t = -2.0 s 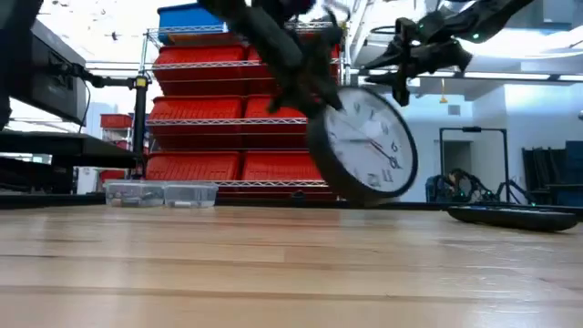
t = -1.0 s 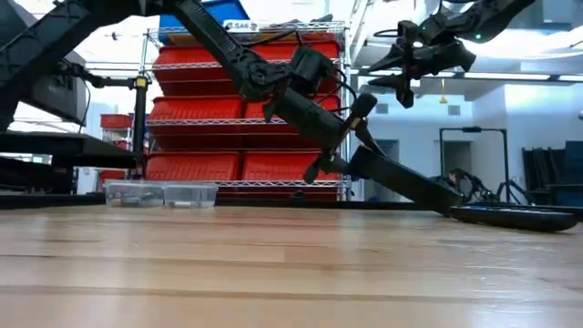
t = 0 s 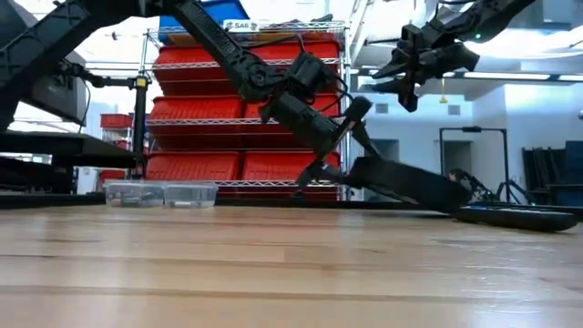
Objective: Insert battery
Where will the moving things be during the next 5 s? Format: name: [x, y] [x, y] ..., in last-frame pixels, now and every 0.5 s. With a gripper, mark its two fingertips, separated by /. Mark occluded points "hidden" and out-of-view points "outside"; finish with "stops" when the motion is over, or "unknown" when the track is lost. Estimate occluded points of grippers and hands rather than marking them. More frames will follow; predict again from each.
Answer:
round black wall clock: [409, 185] [411, 189] [409, 202] [409, 205] [409, 205] [417, 205] [425, 204] stops
left gripper: [381, 161]/[361, 185] [380, 164]/[356, 191] [361, 166]/[332, 189] [291, 86]/[268, 109] [216, 37]/[197, 56] [192, 33]/[175, 50] [183, 37]/[168, 52] [187, 40]/[168, 52] [194, 41]/[174, 54] [193, 36]/[174, 51] [185, 35]/[169, 50]
right gripper: [372, 77]/[372, 88] [372, 77]/[372, 89] [375, 81]/[376, 93] [367, 102]/[370, 106] [359, 164]/[364, 166] [390, 194]/[396, 195] [422, 197]/[428, 198] [423, 140]/[427, 141] [409, 70]/[461, 77] [465, 132]/[485, 143] [493, 190]/[475, 200]

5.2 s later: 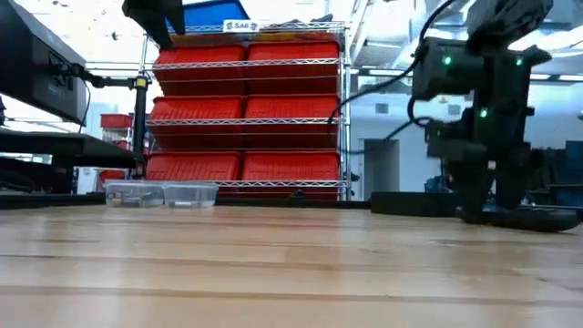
black remote control: [518, 220] [504, 208] [449, 137] [383, 5] hidden hidden hidden hidden hidden hidden hidden
left gripper: [181, 35]/[168, 49] [183, 34]/[169, 48] [201, 28]/[185, 40] [231, 15]/[224, 13] outside outside outside outside outside outside outside
right gripper: [504, 213]/[471, 223] [482, 205]/[459, 214] [455, 167]/[439, 176] outside outside outside outside outside outside outside outside

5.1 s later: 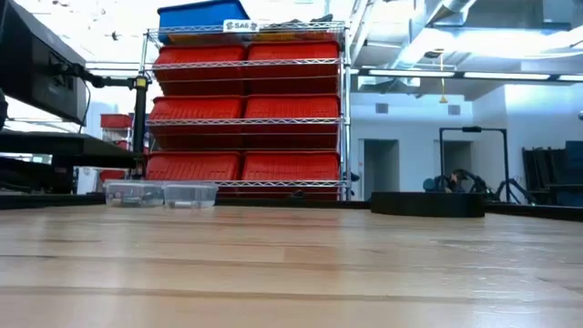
black remote control: hidden hidden [302, 2] [292, 7] [310, 29] [328, 50] [336, 75] [309, 110] [282, 146] [262, 183] [267, 202]
black battery cover: hidden hidden hidden [299, 9] [318, 36] [337, 62] [353, 96] [357, 157] [361, 219] stops
left gripper: outside outside outside outside outside outside [317, 41]/[307, 56] [278, 35]/[269, 49] [240, 30]/[230, 43] [231, 22]/[225, 37] [230, 16]/[222, 31]
right gripper: outside outside outside outside outside outside [321, 35]/[330, 51] [294, 74]/[303, 91] [267, 113]/[276, 131] [248, 148]/[261, 168] [251, 171]/[270, 190]

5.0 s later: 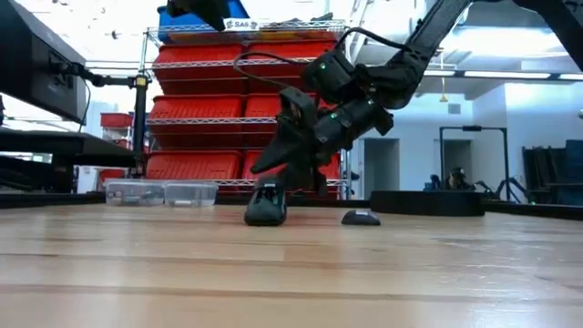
black remote control: [267, 202] [265, 208] [263, 213] stops
silver battery: [195, 203] [195, 203] [195, 203] [195, 203] [195, 203] [195, 203] [195, 203] [195, 203] [195, 203] [196, 203] [202, 192]
left gripper: [230, 16]/[222, 31] [217, 54]/[208, 62] [204, 91]/[193, 94] [200, 141]/[191, 142] [199, 185]/[193, 186] [202, 194]/[197, 195] [200, 200]/[193, 200] [200, 200]/[194, 200] [200, 201]/[194, 201] [200, 202]/[194, 202] [203, 191]/[199, 191]
right gripper: [251, 171]/[270, 190] [286, 102]/[297, 122] [321, 32]/[323, 54] [333, 49]/[337, 69] [340, 80]/[346, 99] [343, 85]/[349, 103] [344, 87]/[350, 105] stops

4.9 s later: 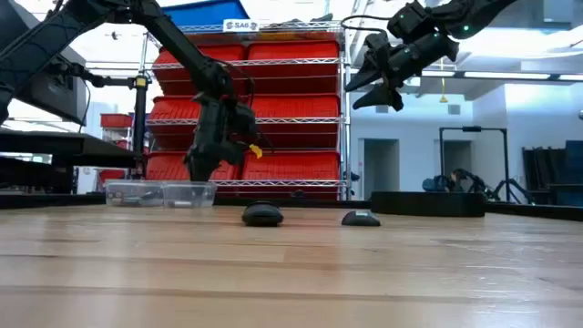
black remote control: [262, 214] [262, 214] [262, 214] [262, 214] [262, 214] [266, 214] [281, 211] stops
silver battery: [198, 201] [219, 154] [236, 99] [228, 39] hidden hidden hidden hidden [270, 34] [290, 35] [282, 39]
left gripper: [200, 200]/[195, 200] [219, 153]/[214, 153] [236, 99]/[231, 99] [228, 38]/[222, 38] outside outside outside outside [273, 33]/[267, 36] [290, 33]/[285, 37] [282, 37]/[278, 41]
right gripper: [345, 89]/[352, 108] [345, 89]/[352, 108] [359, 114]/[363, 132] [338, 136]/[338, 146] [257, 170]/[260, 175] [248, 206]/[254, 210] [306, 190]/[313, 192] [330, 99]/[334, 102] [369, 21]/[366, 35] [335, 23]/[331, 42] [294, 7]/[287, 32]

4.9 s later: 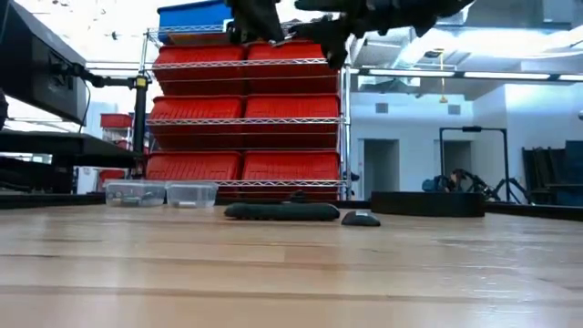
silver battery: [282, 39] [282, 40] [281, 40] [290, 55] [301, 74] [294, 125] [278, 173] [272, 196] [272, 196] [277, 198] [280, 198]
left gripper: [282, 37]/[278, 41] [282, 37]/[277, 41] [281, 37]/[277, 40] [262, 41]/[257, 45] [237, 47]/[232, 51] [222, 94]/[216, 98] [219, 165]/[213, 168] [223, 202]/[218, 206] [227, 193]/[221, 199] [228, 186]/[220, 195] [230, 200]/[218, 210]
right gripper: [295, 5]/[288, 30] [291, 17]/[285, 40] [288, 27]/[285, 40] [297, 45]/[296, 54] [309, 64]/[310, 71] [301, 116]/[304, 122] [284, 164]/[288, 170] [278, 186]/[283, 193] [280, 188]/[285, 196] [287, 193]/[292, 200] [290, 193]/[295, 200]

